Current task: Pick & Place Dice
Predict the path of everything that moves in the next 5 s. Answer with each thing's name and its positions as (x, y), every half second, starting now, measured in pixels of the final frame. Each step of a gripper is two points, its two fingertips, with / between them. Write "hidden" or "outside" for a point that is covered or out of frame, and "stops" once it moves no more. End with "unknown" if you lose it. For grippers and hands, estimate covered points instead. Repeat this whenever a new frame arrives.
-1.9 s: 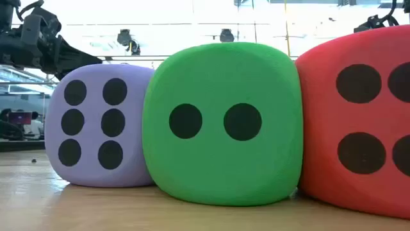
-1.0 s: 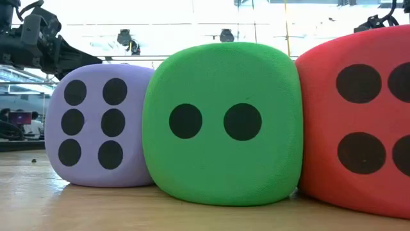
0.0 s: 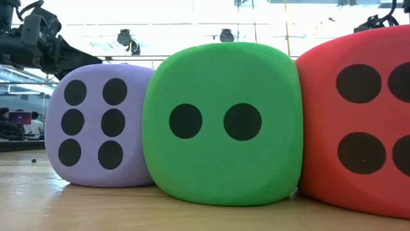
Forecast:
robot's left gripper: (102, 62)/(101, 61) (102, 62)/(101, 61) (102, 62)/(101, 61) (102, 62)/(101, 61) (102, 56)/(102, 55) (102, 54)/(102, 53) (102, 51)/(102, 51) (102, 48)/(102, 48) (102, 45)/(101, 45) (107, 44)/(107, 44) (108, 45)/(108, 44)
robot's right gripper: (314, 79)/(320, 88) (314, 79)/(320, 88) (314, 79)/(320, 88) (314, 79)/(320, 88) (314, 79)/(320, 88) (314, 76)/(320, 89) (314, 77)/(320, 88) (314, 78)/(318, 89) (317, 76)/(316, 78) (316, 61)/(316, 61) (312, 35)/(311, 36)

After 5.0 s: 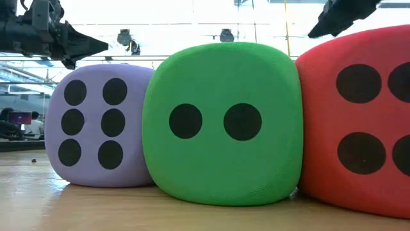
large purple foam die: (104, 125) (104, 125) (104, 125) (104, 125) (104, 125) (104, 125) (104, 125) (104, 125) (87, 125) (73, 125) (72, 125)
large green foam die: (223, 124) (223, 124) (223, 124) (223, 124) (223, 124) (223, 124) (223, 124) (223, 124) (205, 125) (190, 125) (188, 125)
large red foam die: (381, 121) (381, 121) (381, 121) (381, 121) (381, 121) (381, 121) (381, 121) (381, 121) (357, 122) (340, 124) (340, 125)
large orange foam die: hidden hidden hidden hidden hidden hidden hidden hidden (409, 64) (376, 35) (297, 22)
robot's left gripper: (108, 45)/(108, 44) (108, 44)/(107, 43) (108, 47)/(107, 46) (108, 49)/(107, 48) (108, 51)/(107, 49) (107, 57)/(107, 56) stops
robot's right gripper: (312, 35)/(311, 36) outside outside/(312, 10) outside outside outside outside outside outside outside/(384, 30) (276, 22)/(269, 41)

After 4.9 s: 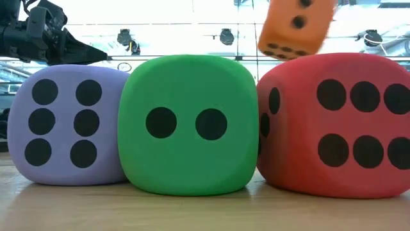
robot's left gripper: (108, 55)/(107, 54) (109, 58)/(109, 56) (113, 76)/(113, 75) stops
robot's right gripper: (295, 1)/(283, 29) (232, 78)/(231, 84) (207, 108)/(207, 110) (224, 112)/(224, 114) (251, 114)/(250, 116) (253, 124)/(251, 125) (255, 117)/(251, 118) (238, 92)/(238, 91) (229, 102)/(229, 102) (249, 119)/(249, 119) (236, 101)/(236, 101)

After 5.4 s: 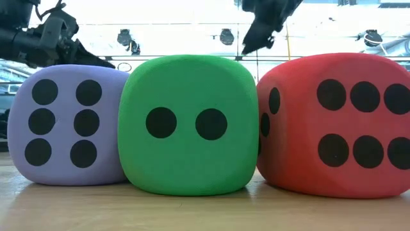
large purple foam die: (72, 125) (72, 125) (72, 125) (72, 125) (72, 125) (72, 125) (69, 125) (65, 125) (61, 125) stops
large green foam die: (188, 125) (188, 125) (188, 125) (188, 125) (188, 125) (188, 125) (184, 125) (179, 126) (175, 126) stops
large red foam die: (340, 125) (340, 125) (340, 125) (340, 125) (339, 125) (338, 125) (317, 100) (292, 68) (266, 36) (246, 63) (227, 105)
robot's left gripper: (116, 66)/(116, 65) (119, 41)/(119, 40) (120, 35)/(120, 34) (119, 39)/(119, 38) (119, 44)/(119, 43) stops
robot's right gripper: (245, 41)/(245, 51) (281, 9)/(274, 27) (316, 8)/(301, 36) outside/(289, 54) (342, 3)/(291, 68) (360, 59)/(295, 94) (342, 72)/(287, 98) (310, 77)/(280, 93) (289, 5)/(270, 39) (233, 31)/(236, 42) (229, 97)/(230, 98)

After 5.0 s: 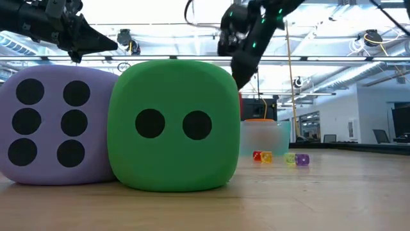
large red foam die: (227, 105) (227, 118) (230, 124) (236, 129) (238, 132) stops
robot's left gripper: (118, 45)/(118, 44) (118, 45)/(118, 44) (118, 45)/(118, 44) (118, 45)/(118, 44) (118, 44)/(118, 43) (118, 44)/(118, 43) (130, 76)/(130, 76) (158, 105)/(158, 105) (174, 119)/(174, 118) (178, 130)/(178, 130) (186, 130)/(187, 130)
robot's right gripper: (229, 97)/(230, 98) (228, 111)/(229, 109) (232, 120)/(234, 118) (236, 121)/(238, 120) (237, 119)/(240, 116) (230, 72)/(234, 77) (264, 79)/(268, 83) (270, 83)/(270, 84) (295, 123)/(295, 123) (291, 131)/(291, 131) (296, 141)/(296, 141)

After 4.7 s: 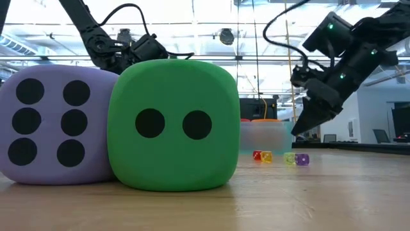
large purple foam die: (60, 125) (60, 125) (60, 125) (60, 125) (60, 125) (60, 125) (60, 125) (60, 125) (55, 124) (51, 124) (51, 124)
robot's left gripper: (184, 131)/(185, 131) (186, 131)/(186, 131) (171, 103)/(171, 103) (146, 72)/(144, 68) (138, 72)/(127, 53) (152, 81)/(142, 62) (165, 90)/(165, 68) (156, 108)/(156, 95) (155, 130)/(154, 119) (160, 107)/(159, 99) (162, 97)/(160, 86)
robot's right gripper: (291, 134)/(291, 134) (296, 141)/(296, 141) (293, 129)/(293, 129) (275, 76)/(275, 76) (288, 57)/(288, 57) (290, 58)/(290, 58) stops

